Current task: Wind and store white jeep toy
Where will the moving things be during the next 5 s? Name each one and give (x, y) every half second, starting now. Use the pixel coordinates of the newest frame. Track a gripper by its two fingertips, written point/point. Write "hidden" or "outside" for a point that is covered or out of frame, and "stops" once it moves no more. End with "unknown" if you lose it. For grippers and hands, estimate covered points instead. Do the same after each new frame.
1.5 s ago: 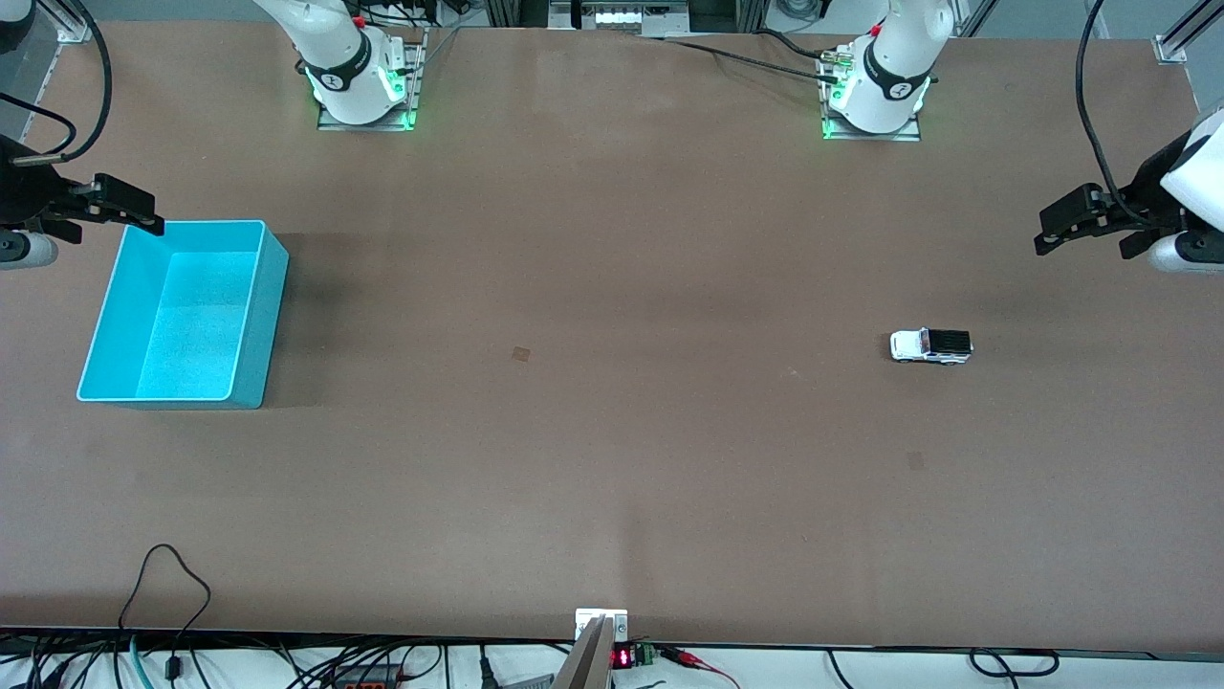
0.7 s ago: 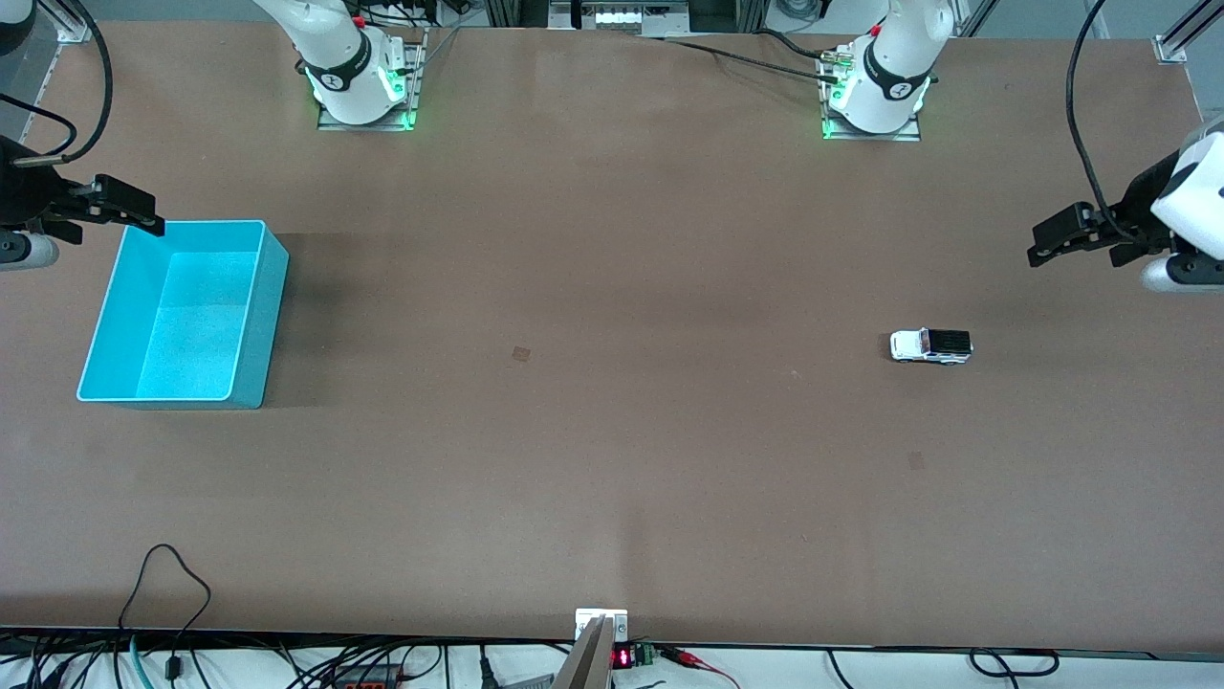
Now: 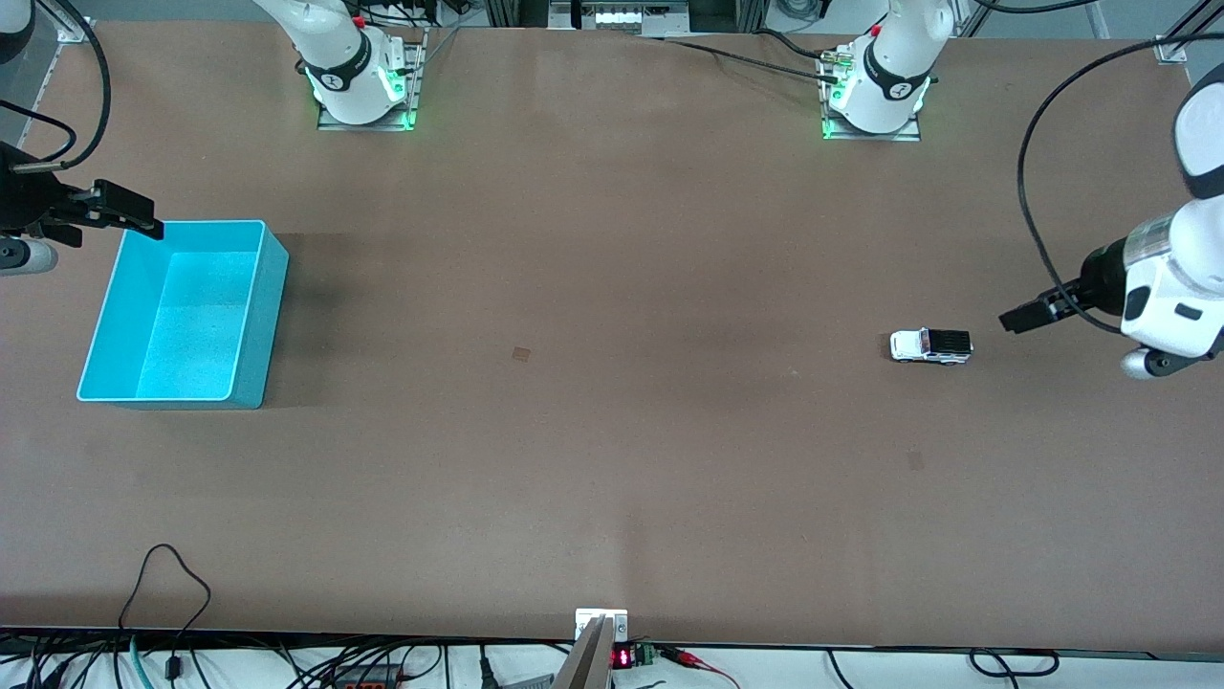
robot's left gripper: (1004, 320)/(1063, 296) (952, 345)/(981, 298) (963, 351)/(972, 299) (958, 361)/(961, 310) (952, 368)/(954, 318) (946, 369)/(946, 321) (941, 361)/(942, 313) (940, 360)/(941, 313) (941, 360)/(940, 321) (941, 358)/(939, 332) (941, 357)/(938, 332)

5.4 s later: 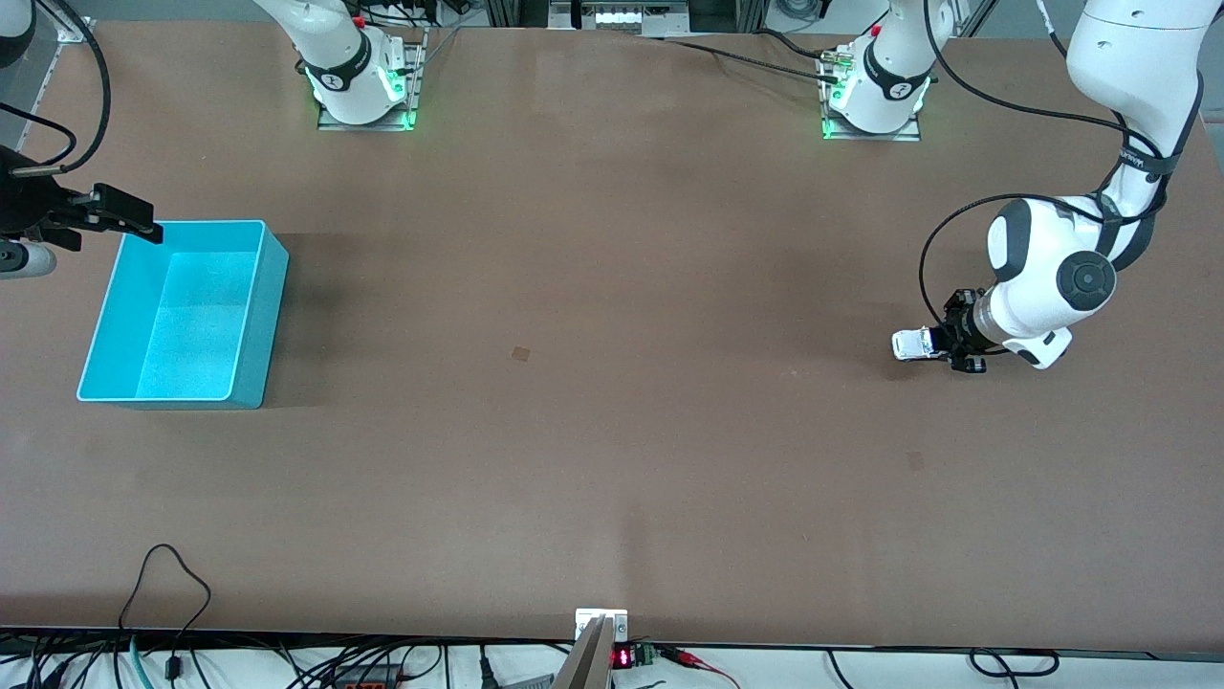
white toy jeep: (933, 344) (936, 344) (941, 344) (954, 342) (973, 340) (996, 337) (1020, 335) (1033, 333) (1021, 334) (953, 336) (870, 338)
robot's left gripper: (941, 357)/(938, 331) (945, 357)/(941, 331) (947, 356)/(943, 331) (959, 356)/(955, 330) (983, 354)/(978, 329) (1006, 352)/(1001, 327) (1028, 350)/(1024, 325) (1043, 349)/(1039, 322) (1080, 340)/(1077, 290) (1111, 347)/(1113, 291) (1078, 382)/(1090, 326)

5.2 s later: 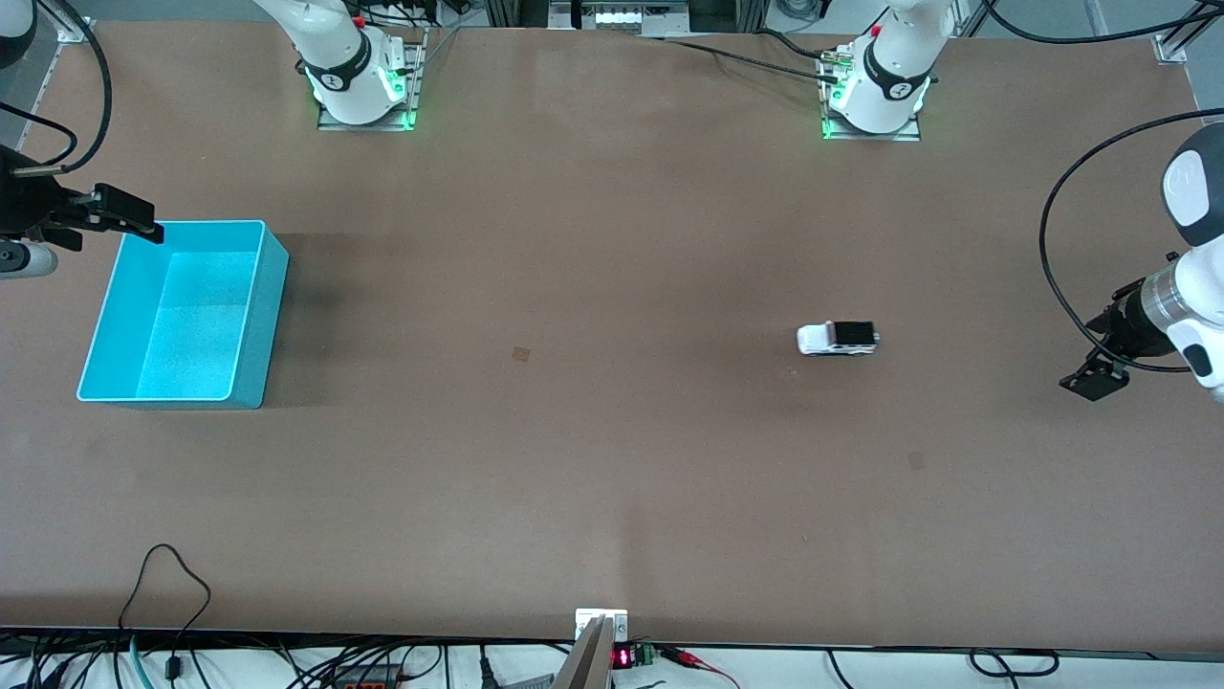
white toy jeep: (838, 339) (707, 341) (582, 343) (508, 343) (436, 344) (363, 344) stops
robot's left gripper: (1063, 384)/(1087, 332) (1036, 370)/(1090, 340) (1044, 334)/(1115, 325) (1036, 331)/(1113, 328) (1062, 329)/(1138, 327) (1054, 329)/(1131, 328) (1063, 300)/(1146, 300) (1050, 286)/(1134, 285) (1054, 289)/(1135, 288) (1048, 279)/(1128, 277) (1066, 262)/(1145, 260)
robot's right gripper: (83, 243)/(157, 236) (83, 243)/(157, 236) (83, 243)/(157, 236) (83, 243)/(157, 236) (83, 243)/(157, 236) (83, 243)/(158, 237) (98, 252)/(171, 245) (145, 268)/(213, 253) (184, 289)/(244, 254) (236, 306)/(281, 259) (268, 319)/(294, 267)

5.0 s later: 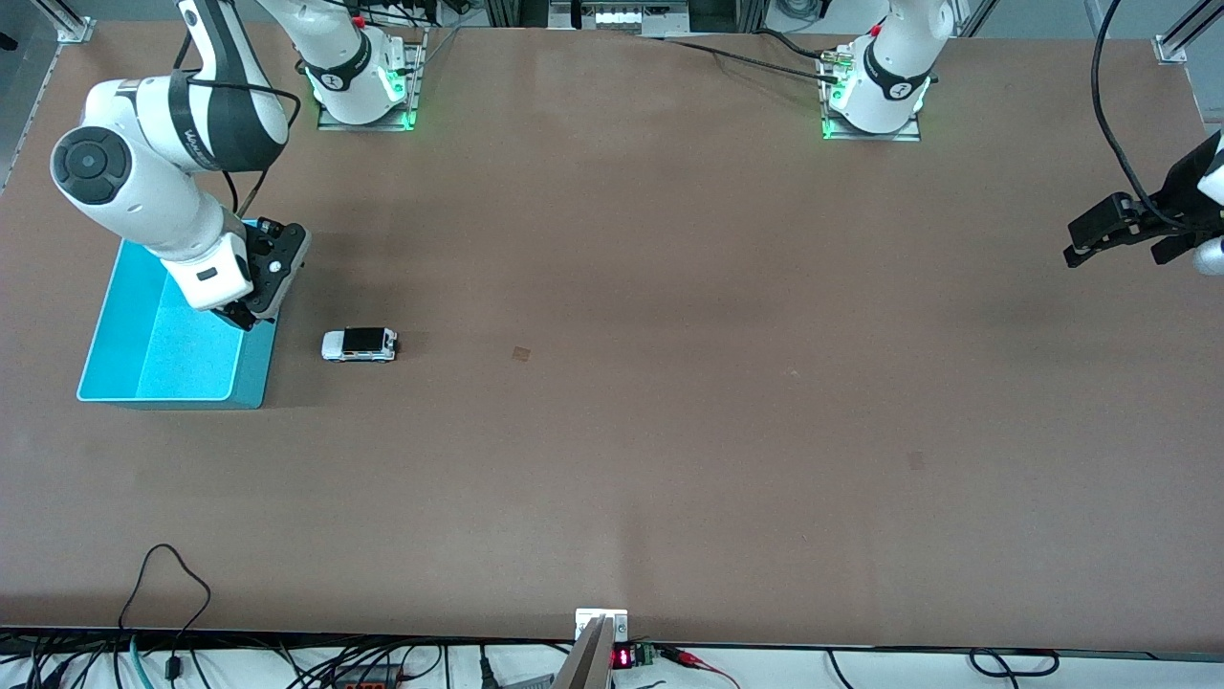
robot's right gripper: (267, 318)/(294, 267) (293, 324)/(312, 273) (325, 334)/(338, 285) (342, 346)/(353, 298) (352, 352)/(360, 305) (357, 356)/(365, 309) (359, 358)/(366, 311) (362, 361)/(370, 315) (365, 363)/(373, 318) (368, 358)/(372, 332) (360, 363)/(366, 336)

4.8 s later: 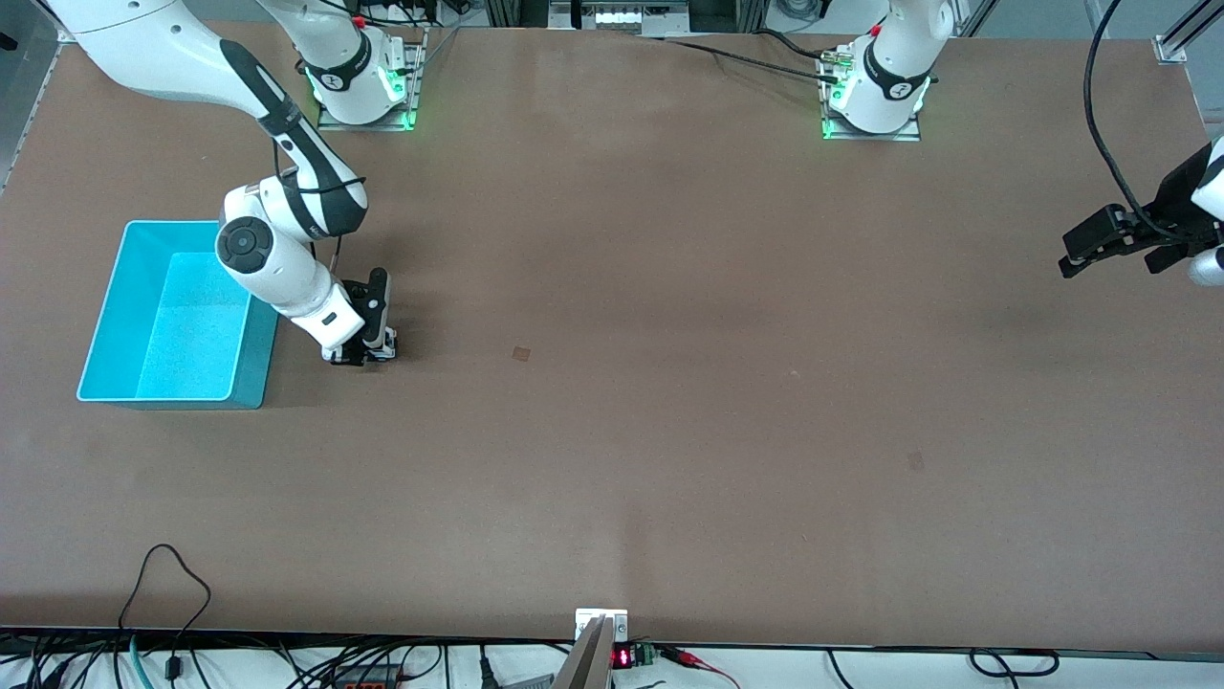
white toy jeep: (360, 344) (324, 343) (237, 301) (181, 280) (163, 274) (183, 294) (197, 312) (199, 322) (201, 325) stops
robot's right gripper: (367, 358)/(371, 332) (324, 360)/(336, 332) (224, 315)/(254, 293) (143, 297)/(183, 288) (141, 288)/(175, 288) (169, 307)/(200, 308) (182, 324)/(212, 326) (183, 334)/(212, 336) (186, 336)/(214, 338) (186, 336)/(216, 338) (171, 336)/(220, 339)

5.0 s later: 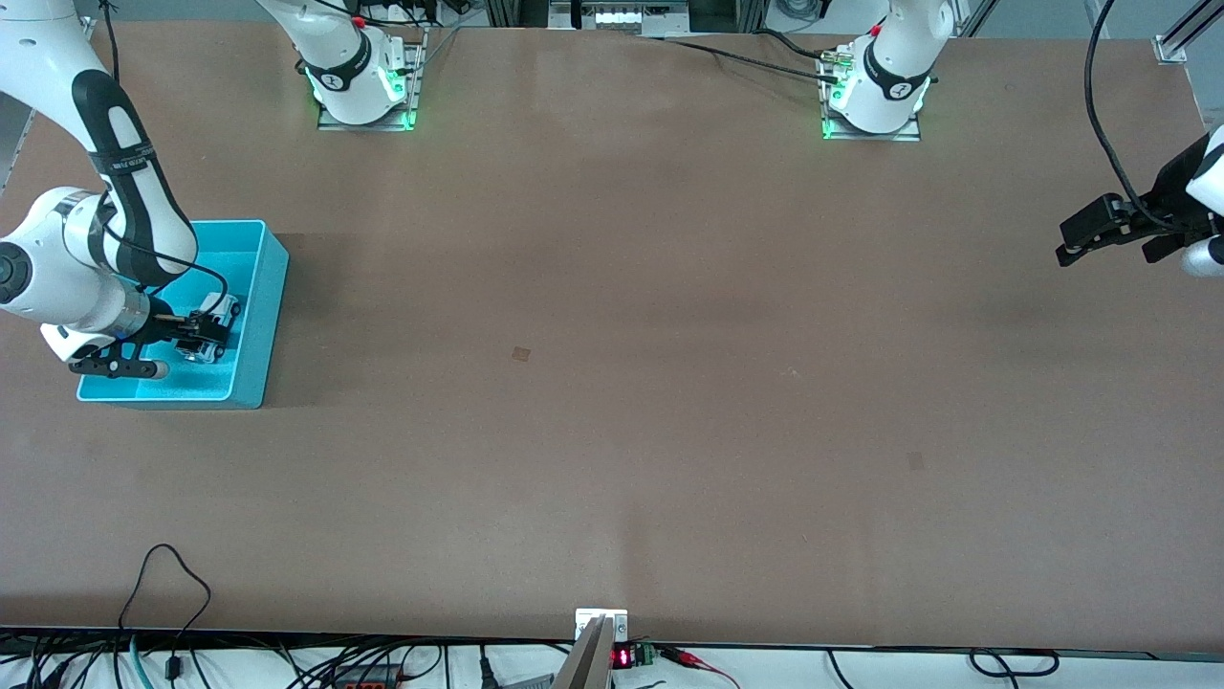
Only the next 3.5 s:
robot's left gripper: (1058, 261)/(1136, 258) (1056, 260)/(1134, 259) (1053, 260)/(1132, 259) (1026, 256)/(1105, 258) (1042, 255)/(1121, 255) (1045, 246)/(1125, 246) (1049, 241)/(1130, 241) (1056, 242)/(1136, 240)
robot's right gripper: (171, 336)/(220, 339) (161, 340)/(212, 344) (133, 334)/(188, 337) (81, 306)/(147, 307) (37, 277)/(109, 281) (43, 258)/(118, 263) (61, 264)/(135, 268) (77, 267)/(151, 269)

